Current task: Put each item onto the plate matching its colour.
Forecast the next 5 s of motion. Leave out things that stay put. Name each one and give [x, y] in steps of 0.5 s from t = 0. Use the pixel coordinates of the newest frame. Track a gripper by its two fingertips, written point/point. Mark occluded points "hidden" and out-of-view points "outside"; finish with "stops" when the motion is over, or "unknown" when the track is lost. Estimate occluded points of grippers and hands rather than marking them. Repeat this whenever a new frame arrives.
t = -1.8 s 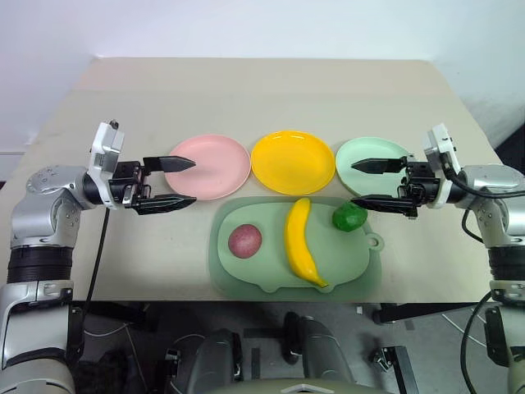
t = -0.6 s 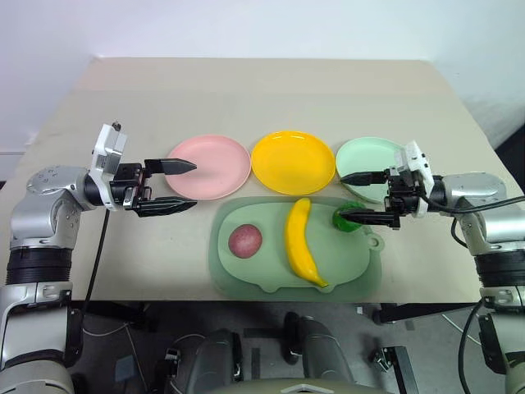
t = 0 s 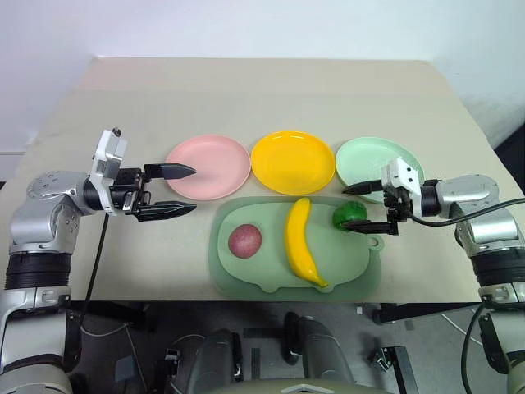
green lime: [349, 216] [347, 195] [353, 175] [360, 164] [354, 169] stops
yellow banana: [300, 244] [300, 244] [300, 244] [300, 244] [300, 244] [300, 244] [300, 244] [300, 244] [300, 244] [295, 235] [295, 197]
left gripper: [196, 171]/[197, 206] [195, 171]/[196, 206] [194, 171]/[196, 205] [194, 171]/[196, 205] [196, 170]/[197, 205] [199, 172]/[199, 207] [202, 167]/[202, 202] [207, 169]/[207, 203] stops
right gripper: [341, 192]/[340, 225] [341, 180]/[338, 208] [351, 166]/[343, 189] [364, 150]/[346, 173] [347, 121]/[330, 148] [317, 149]/[302, 165] [317, 193]/[296, 201] [315, 210]/[289, 221] [306, 221]/[279, 232] [298, 226]/[277, 237] [301, 193]/[279, 201]

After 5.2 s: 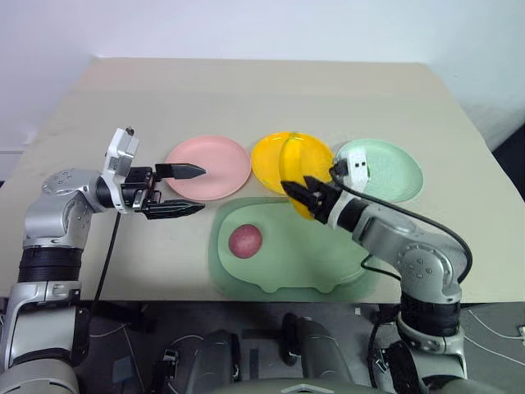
yellow banana: [295, 179] [308, 167] [302, 167] stops
round reddish-pink fruit: [245, 240] [245, 240] [245, 240] [245, 240] [245, 240] [245, 240] [245, 240] [245, 239] [243, 236] [227, 209] [202, 178]
left gripper: [206, 172]/[205, 205] [205, 171]/[205, 205] [203, 172]/[203, 207] [203, 172]/[203, 207] [210, 178]/[211, 213] [225, 193]/[226, 227] [240, 208]/[242, 241] [248, 217]/[251, 249] [250, 219]/[253, 247] [233, 194]/[240, 219] [201, 165]/[217, 182]
right gripper: [304, 176]/[281, 182] [313, 166]/[293, 167] [313, 162]/[284, 161] [307, 164]/[289, 177] [317, 180]/[306, 205] [325, 180]/[317, 207] [333, 179]/[329, 209] [338, 179]/[336, 211] [342, 181]/[343, 217] [349, 186]/[353, 223] [350, 189]/[356, 226]

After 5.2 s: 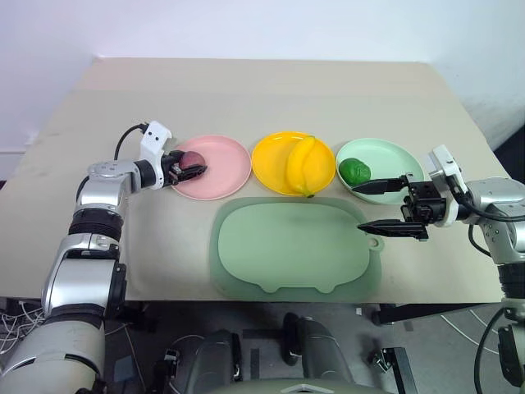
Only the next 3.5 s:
left gripper: [188, 154]/[208, 167] [191, 153]/[210, 167] [193, 149]/[213, 165] [197, 142]/[218, 161] [207, 134]/[226, 157] [223, 153]/[234, 181] [230, 185]/[232, 219] [226, 172]/[228, 206]
right gripper: [351, 190]/[357, 227] [349, 186]/[355, 222] [348, 181]/[353, 217] [347, 177]/[351, 213] [348, 173]/[350, 208] [349, 168]/[351, 203] [348, 165]/[348, 199] [341, 158]/[341, 193]

